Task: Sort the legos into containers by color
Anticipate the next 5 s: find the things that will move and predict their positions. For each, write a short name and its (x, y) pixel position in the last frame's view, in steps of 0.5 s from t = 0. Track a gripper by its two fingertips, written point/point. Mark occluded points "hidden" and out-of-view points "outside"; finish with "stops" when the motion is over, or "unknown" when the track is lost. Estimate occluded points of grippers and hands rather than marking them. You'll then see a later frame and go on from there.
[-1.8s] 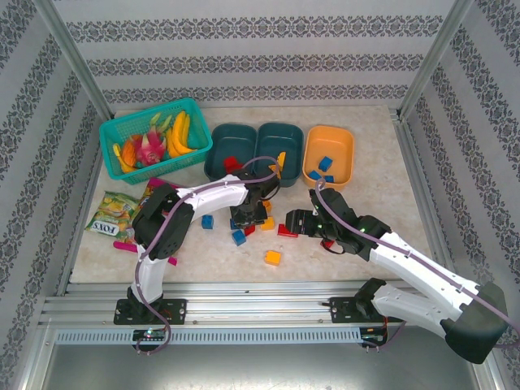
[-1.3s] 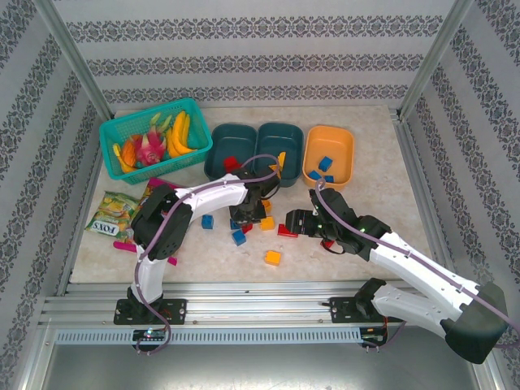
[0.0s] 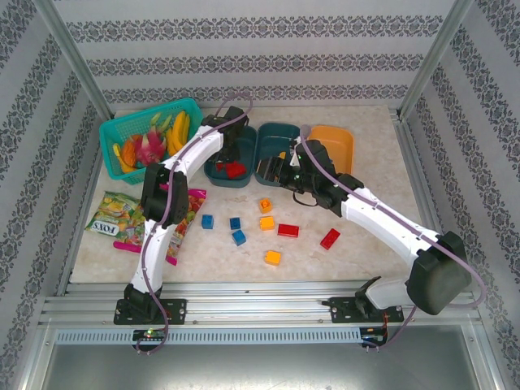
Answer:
blue lego: (235, 223) (235, 223) (235, 223) (235, 223) (271, 202) (307, 182) (328, 171) stops
robot's left gripper: (218, 161)/(225, 161) (213, 146)/(231, 144) (183, 194)/(204, 188) (163, 230)/(182, 220) (165, 231)/(184, 222) (207, 200)/(225, 192) (260, 177)/(279, 172) (263, 177)/(282, 172) (255, 185)/(274, 180) (252, 208)/(272, 202) (260, 207)/(274, 203)
robot's right gripper: (261, 168)/(277, 175) (270, 170)/(287, 176) (241, 196)/(260, 194) (224, 221)/(244, 219) (233, 223)/(241, 222) (282, 168)/(291, 170) (330, 169)/(338, 171) (322, 166)/(337, 170) (318, 139)/(338, 145) (300, 228)/(321, 230) (300, 230)/(321, 233)

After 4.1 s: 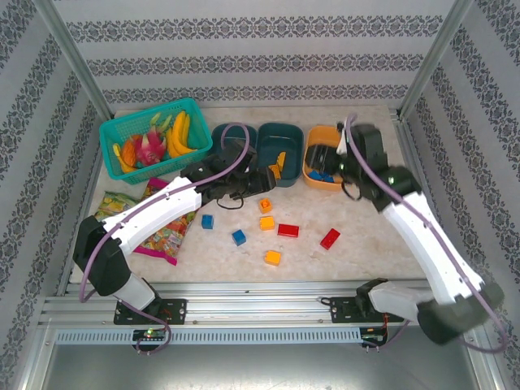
small orange lego: (265, 205) (265, 204) (265, 204) (267, 195) (271, 161) stops
robot's left gripper: (252, 189)/(272, 183) (254, 208)/(274, 202) (260, 207)/(273, 203) (263, 196)/(271, 194) (267, 147)/(275, 145) (263, 155)/(273, 154) (262, 141)/(280, 137) (238, 167)/(258, 161) (214, 213)/(233, 206) (206, 217)/(225, 210) (191, 221)/(208, 213)
robot's right gripper: (311, 153)/(332, 157) (301, 231)/(321, 233) (300, 230)/(321, 233) (299, 220)/(319, 223) (301, 177)/(321, 185) (300, 158)/(317, 170) (301, 155)/(319, 166) (297, 173)/(318, 175) (276, 207)/(298, 204) (277, 214)/(298, 211) (239, 241)/(257, 230)

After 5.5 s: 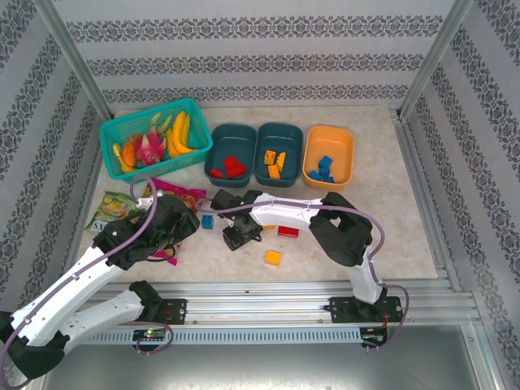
long red lego: (288, 231) (288, 231) (288, 231) (288, 231) (288, 231) (288, 231) (288, 231) (275, 210) (259, 183) (244, 157) (243, 154)
robot's left gripper: (177, 229)/(193, 220) (201, 219)/(217, 212) (255, 186)/(271, 181) (273, 189)/(290, 187) (286, 204)/(304, 211) (290, 221)/(301, 239) (288, 227)/(294, 242) (290, 230)/(293, 237) (263, 171)/(269, 175) (240, 146)/(247, 146) (236, 149)/(251, 149)
robot's right gripper: (235, 244)/(246, 237) (258, 202)/(267, 200) (327, 171)/(336, 172) (328, 176)/(343, 178) (326, 152)/(347, 159) (338, 211)/(359, 221) (335, 226)/(357, 238) (335, 226)/(357, 237) (311, 186)/(327, 199) (282, 144)/(295, 158) (276, 149)/(290, 162)

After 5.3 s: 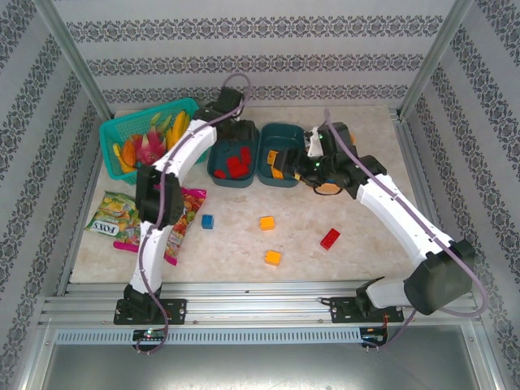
orange lego: (266, 223) (266, 223) (266, 223) (271, 195) (276, 168) (280, 147) stops
robot's left gripper: (232, 135)/(249, 134) (213, 160)/(236, 158) (204, 220)/(224, 216) (204, 220)/(224, 216) (227, 186)/(248, 179) (233, 157)/(252, 147) (234, 154)/(253, 144) (207, 166)/(228, 156) (166, 218)/(187, 206) (154, 237)/(174, 224) (153, 238)/(174, 225)
robot's right gripper: (274, 165)/(291, 174) (261, 214)/(285, 211) (259, 226)/(278, 222) (263, 222)/(273, 221) (274, 158)/(285, 160) (277, 141)/(286, 143) (274, 144)/(289, 148) (267, 120)/(284, 124) (217, 202)/(236, 200) (199, 217)/(219, 216) (201, 220)/(215, 221)

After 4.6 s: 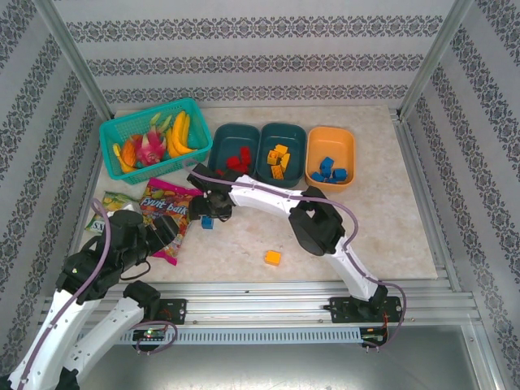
blue lego: (207, 222) (207, 222) (225, 201) (288, 162) (326, 152) (321, 152) stops
robot's left gripper: (153, 238)/(174, 225) (153, 238)/(174, 225) (166, 232)/(185, 219) (224, 183)/(244, 173) (267, 169)/(288, 161) (274, 170)/(295, 164) (281, 187)/(304, 186) (312, 224)/(332, 233) (326, 232)/(345, 243) (326, 238)/(332, 243) (306, 221)/(314, 226)
robot's right gripper: (197, 216)/(216, 216) (203, 220)/(214, 221) (212, 208)/(221, 208) (294, 156)/(302, 158) (322, 149)/(329, 152) (315, 146)/(329, 152) (324, 132)/(341, 139) (350, 187)/(366, 198) (355, 204)/(370, 216) (355, 207)/(369, 219) (343, 203)/(357, 215)

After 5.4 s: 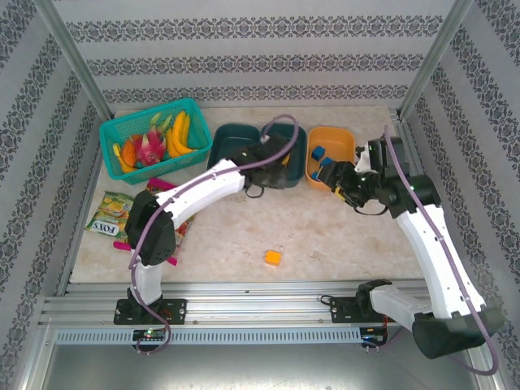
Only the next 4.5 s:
orange lego: (272, 258) (272, 258) (272, 258) (272, 258) (272, 258) (272, 258) (272, 258) (271, 255) (277, 185) (280, 147)
robot's left gripper: (271, 177)/(279, 179) (226, 144)/(234, 143) (230, 142)/(237, 141) (226, 145)/(240, 145) (219, 129)/(238, 127) (220, 208)/(240, 210) (204, 225)/(223, 227) (200, 230)/(218, 231) (207, 191)/(230, 185) (205, 160)/(227, 148)
robot's right gripper: (319, 178)/(332, 190) (272, 159)/(286, 167) (261, 158)/(274, 166) (267, 159)/(279, 167) (267, 191)/(286, 196) (265, 248)/(291, 254) (263, 257)/(287, 262) (266, 253)/(277, 256) (273, 180)/(285, 183) (274, 141)/(285, 144)

